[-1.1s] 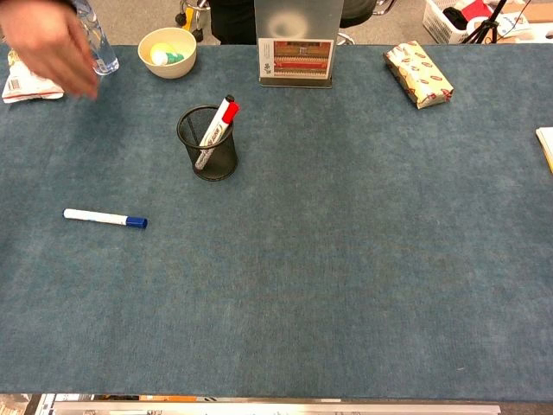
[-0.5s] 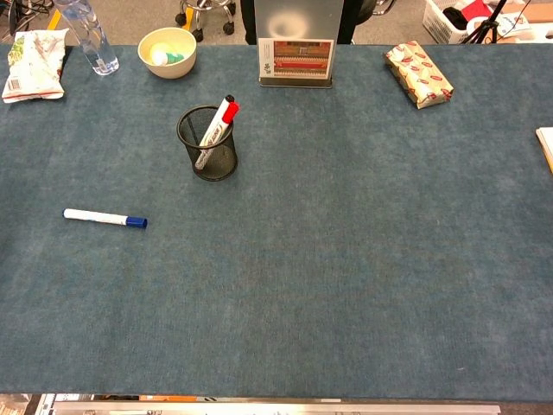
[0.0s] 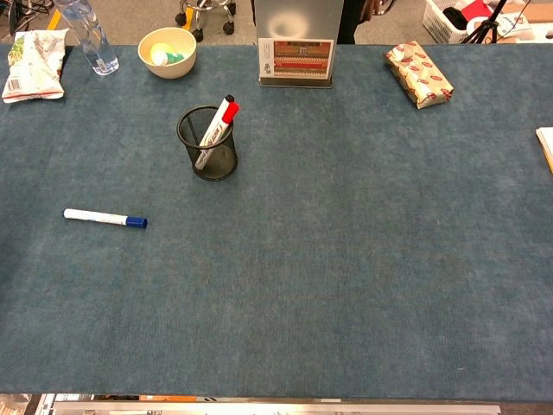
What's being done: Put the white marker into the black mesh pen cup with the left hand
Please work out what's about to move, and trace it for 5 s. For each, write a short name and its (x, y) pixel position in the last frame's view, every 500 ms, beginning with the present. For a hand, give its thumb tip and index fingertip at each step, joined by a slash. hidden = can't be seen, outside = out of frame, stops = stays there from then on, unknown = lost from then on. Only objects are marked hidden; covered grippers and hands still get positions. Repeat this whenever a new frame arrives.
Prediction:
white marker with blue cap: (105, 218) (105, 218) (105, 218) (105, 218) (105, 218) (105, 218) (105, 218) (103, 220) (105, 214) (117, 185) (148, 144)
left robot hand: outside (41, 231)/(58, 198) (73, 227)/(91, 199) (89, 230)/(105, 205) (98, 229)/(111, 208) (106, 227)/(115, 210) (109, 226)/(115, 213) (108, 226)/(111, 214) (111, 220)/(112, 208) (123, 192)/(123, 179) (153, 151)/(151, 136)
human hand on the right: (365, 15)/(361, 22) outside (367, 22)/(364, 27) (351, 25)/(348, 33) (341, 30)/(339, 39) (341, 24)/(339, 33) (342, 23)/(339, 33) (342, 21)/(340, 31) stops

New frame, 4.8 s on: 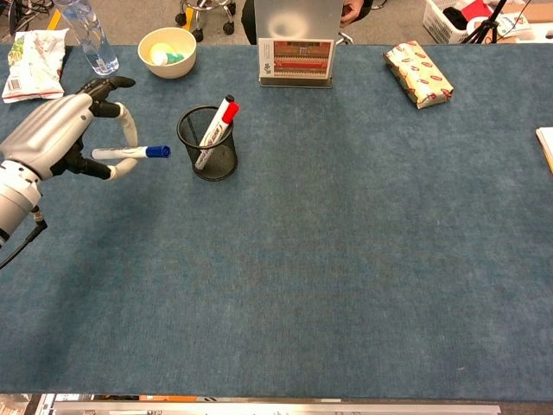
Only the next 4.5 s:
white marker with blue cap: (130, 153) (175, 131) (206, 128) (224, 115) (221, 89) (213, 92) (216, 108) (217, 148) stops
left robot hand: (136, 160)/(134, 145) (180, 137)/(177, 123) (210, 135)/(208, 119) (229, 123)/(226, 107) (225, 98)/(220, 82) (218, 99)/(212, 85) (220, 106)/(215, 86) (206, 117)/(208, 78) (140, 147)/(150, 117) (42, 168)/(57, 137)
human hand on the right: (343, 16)/(340, 25) (342, 20)/(340, 29) (342, 18)/(340, 28) (343, 12)/(341, 20) (344, 7)/(342, 14) (343, 16)/(340, 26) (344, 6)/(342, 13) outside outside outside

